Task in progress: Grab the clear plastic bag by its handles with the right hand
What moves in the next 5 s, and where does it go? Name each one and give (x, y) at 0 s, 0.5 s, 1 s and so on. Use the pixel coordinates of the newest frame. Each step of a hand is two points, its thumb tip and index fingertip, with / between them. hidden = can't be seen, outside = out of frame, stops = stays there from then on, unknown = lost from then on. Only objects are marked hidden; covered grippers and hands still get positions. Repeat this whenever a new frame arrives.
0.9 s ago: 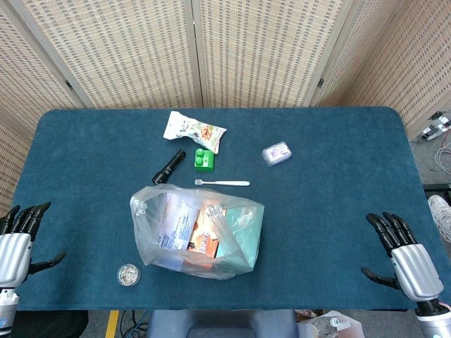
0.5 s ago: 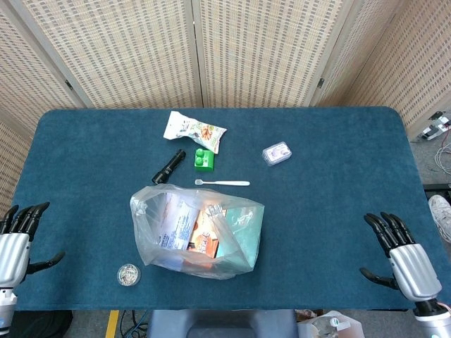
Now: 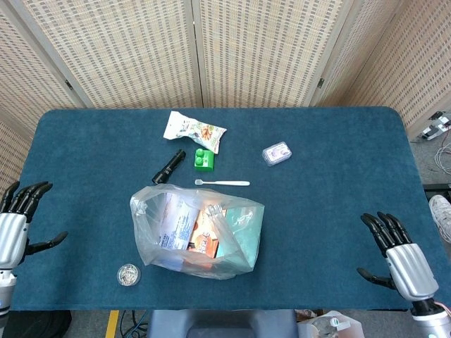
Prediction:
left robot hand: (67, 233)/(52, 184) (91, 218)/(78, 167) (119, 208)/(111, 158) (142, 206)/(141, 163) (152, 206)/(151, 169) (142, 195)/(142, 175) (137, 194)/(137, 176) (137, 194)/(137, 176) (133, 194)/(133, 174) (132, 193)/(131, 172) (134, 189)/(133, 167)
right robot hand: (357, 269)/(361, 216) (355, 268)/(356, 215) (351, 267)/(351, 215) (343, 266)/(339, 214) (329, 263)/(320, 212) (305, 268)/(291, 217) (273, 286)/(250, 230) (240, 284)/(211, 227) (213, 277)/(183, 223) (201, 275)/(172, 221) (193, 275)/(162, 219)

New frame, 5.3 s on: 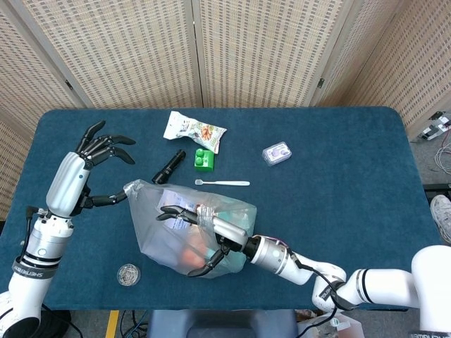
left robot hand: (136, 187)/(135, 163) (146, 189)/(140, 155) (169, 196)/(167, 154) (184, 202)/(188, 157) (192, 206)/(199, 158) (195, 202)/(198, 141) (187, 203)/(190, 132) (154, 191)/(149, 124) (116, 187)/(105, 125) (90, 201)/(82, 142) (80, 214)/(75, 159)
right robot hand: (187, 275)/(156, 218) (183, 270)/(154, 211) (178, 267)/(151, 211) (177, 269)/(149, 215) (174, 264)/(152, 221) (170, 264)/(150, 226) (169, 260)/(153, 235) (172, 251)/(164, 235) (177, 235)/(172, 229) (183, 215)/(175, 218) (179, 199)/(176, 211)

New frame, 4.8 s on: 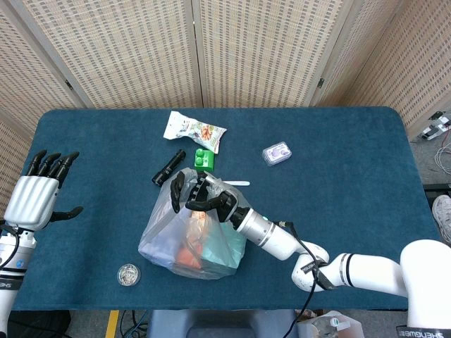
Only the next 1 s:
clear plastic bag with groceries: (194, 226) (195, 219) (188, 208)
left robot hand: (82, 208)/(78, 153) (75, 221)/(70, 168) (71, 238)/(63, 188)
right robot hand: (185, 205)/(177, 213) (171, 191)/(175, 208) (156, 182)/(164, 201)

